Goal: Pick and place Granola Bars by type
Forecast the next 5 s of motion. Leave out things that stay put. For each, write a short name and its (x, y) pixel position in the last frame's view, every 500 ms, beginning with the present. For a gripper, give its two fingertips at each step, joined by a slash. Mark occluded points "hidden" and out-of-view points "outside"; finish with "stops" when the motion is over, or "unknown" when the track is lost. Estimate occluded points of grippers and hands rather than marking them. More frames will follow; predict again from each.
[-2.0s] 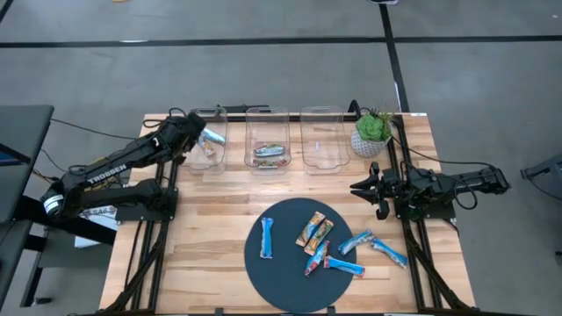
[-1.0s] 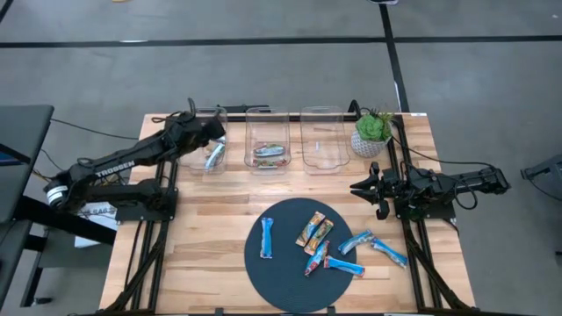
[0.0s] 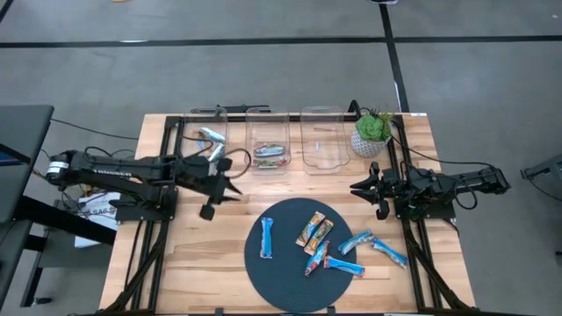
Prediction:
blue granola bar: (266, 238) (266, 238) (266, 238) (266, 238) (266, 238) (268, 239) (270, 239) (270, 239) (271, 240) (280, 243) (296, 240)
robot's left gripper: (243, 194)/(241, 199) (244, 202)/(242, 210) (252, 213)/(254, 224) (262, 230)/(269, 237) (259, 230)/(268, 236) (263, 231)/(273, 236) (263, 232)/(273, 237) (267, 234)/(274, 238) (272, 236)/(273, 237) (280, 241)/(280, 241) (300, 240)/(300, 240)

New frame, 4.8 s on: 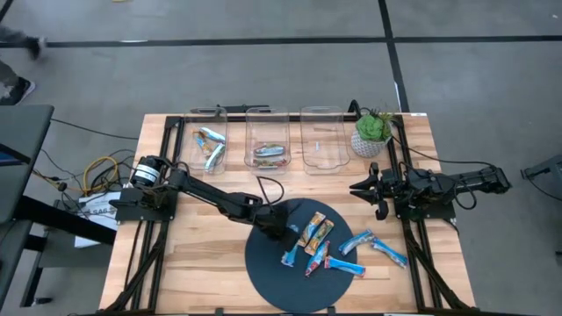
blue granola bar: (291, 245) (304, 232) (310, 219) (317, 207) (322, 197) (323, 197) (324, 188) (324, 177) (325, 167) (328, 156) (331, 145)
robot's left gripper: (294, 242)/(294, 242) (309, 228)/(309, 228) (321, 202)/(321, 202) (323, 194)/(323, 194) (327, 194)/(327, 194) (327, 195)/(327, 195) (326, 196)/(326, 196) (319, 194)/(322, 198) (300, 198)/(307, 206) (300, 200)/(306, 209) (296, 198)/(300, 208)
robot's right gripper: (350, 192)/(349, 188) (350, 186)/(350, 185) (350, 186)/(349, 186) (349, 185)/(346, 183) (341, 187)/(339, 183) (325, 190)/(325, 186) (322, 190)/(322, 189) (322, 186)/(322, 185) (324, 157)/(325, 156) (329, 128)/(330, 127) (321, 137)/(322, 134)

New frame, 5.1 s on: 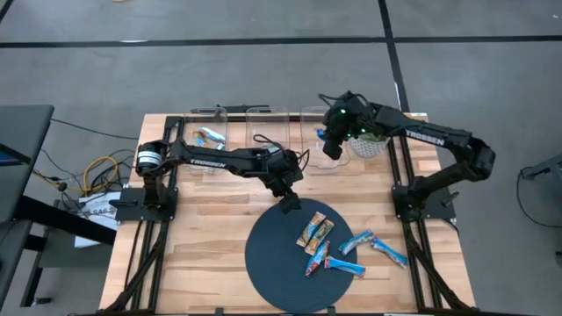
blue granola bar: (331, 143) (324, 153) (321, 159) (321, 163) stops
robot's left gripper: (296, 198)/(300, 208) (295, 198)/(299, 208) (295, 197)/(299, 207) (295, 195)/(299, 205) (296, 194)/(300, 204) (296, 193)/(300, 203) (297, 193)/(303, 202) (298, 208)/(304, 217) (298, 213)/(306, 223) (307, 216)/(316, 228) (304, 206)/(312, 219)
robot's right gripper: (321, 138)/(322, 136) (316, 154)/(316, 152) (318, 161)/(317, 158) (318, 162)/(318, 157) (320, 158)/(320, 153) (330, 160)/(331, 154) (344, 183)/(346, 178) (355, 211)/(355, 205) (365, 228)/(365, 222) (365, 229)/(365, 223) (353, 229)/(352, 222)

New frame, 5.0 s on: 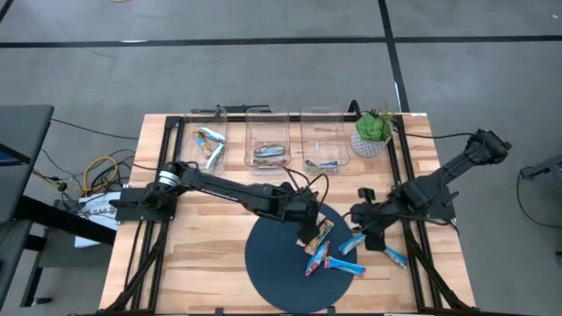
tan and blue granola bar: (310, 229) (310, 229) (310, 229) (310, 229) (310, 229) (310, 229) (310, 229) (310, 228) (310, 227) (306, 226) (297, 227)
robot's left gripper: (304, 206)/(312, 219) (282, 199)/(290, 214) (274, 194)/(282, 208) (268, 198)/(276, 213) (258, 197)/(267, 211) (239, 199)/(248, 210) (234, 201)/(241, 211) (234, 201)/(241, 211) (234, 202)/(241, 213) (236, 199)/(244, 207) (240, 195)/(248, 201)
robot's right gripper: (353, 229)/(352, 222) (333, 226)/(331, 219) (328, 229)/(327, 222) (326, 224)/(325, 218) (323, 222)/(322, 215) (320, 224)/(318, 217) (317, 226)/(315, 219) (319, 229)/(314, 218) (318, 225)/(316, 221) (314, 226)/(313, 223) (305, 231)/(305, 229)

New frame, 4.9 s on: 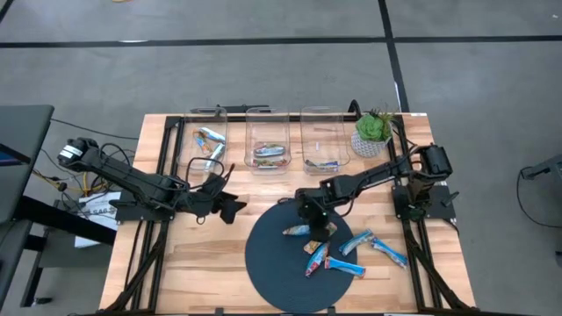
tan and blue granola bar: (302, 230) (276, 216) (258, 184) (252, 178) (247, 171) (247, 169) (245, 169) (226, 164) (196, 155) (191, 150) (191, 142)
robot's left gripper: (239, 197)/(247, 204) (240, 182)/(249, 185) (239, 176)/(248, 178) (240, 164)/(247, 167) (246, 160)/(253, 163) (249, 160)/(252, 161) (249, 160)/(250, 161) (239, 154)/(241, 154) (198, 146)/(200, 147) (197, 150)/(199, 152) (201, 146)/(203, 147)
robot's right gripper: (310, 231)/(309, 229) (281, 220)/(282, 219) (264, 192)/(265, 192) (254, 178)/(254, 178) (253, 179)/(253, 179) (253, 178)/(253, 178) (253, 179)/(254, 177) (270, 189)/(272, 183) (274, 200)/(276, 194) stops

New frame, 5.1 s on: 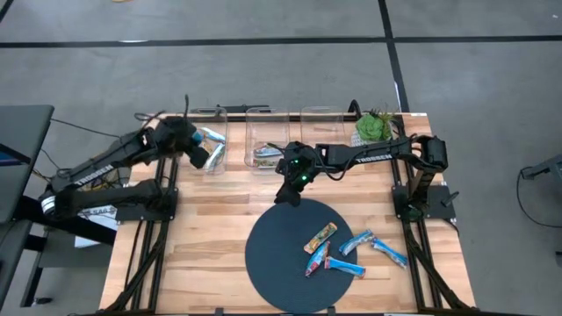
tan and blue granola bar: (191, 140) (198, 140) (202, 151) (203, 154) (205, 156) (205, 156) (205, 156) (205, 156) hidden (205, 156) (205, 156)
robot's left gripper: (200, 139)/(202, 140) (199, 141)/(200, 143) (206, 150)/(205, 152) (207, 151)/(207, 153) (208, 151)/(207, 156) (210, 149)/(210, 155) (210, 131)/(213, 136) (235, 138)/(237, 143) (264, 175)/(265, 179) (275, 189)/(275, 194) (274, 195)/(275, 200)
robot's right gripper: (275, 203)/(277, 197) (275, 202)/(277, 197) (275, 202)/(277, 196) (275, 202)/(277, 196) (275, 202)/(277, 196) (275, 203)/(277, 197) (276, 206)/(277, 200) (281, 214)/(281, 208) (309, 225)/(306, 217) (328, 235)/(323, 226) (332, 238)/(327, 229)

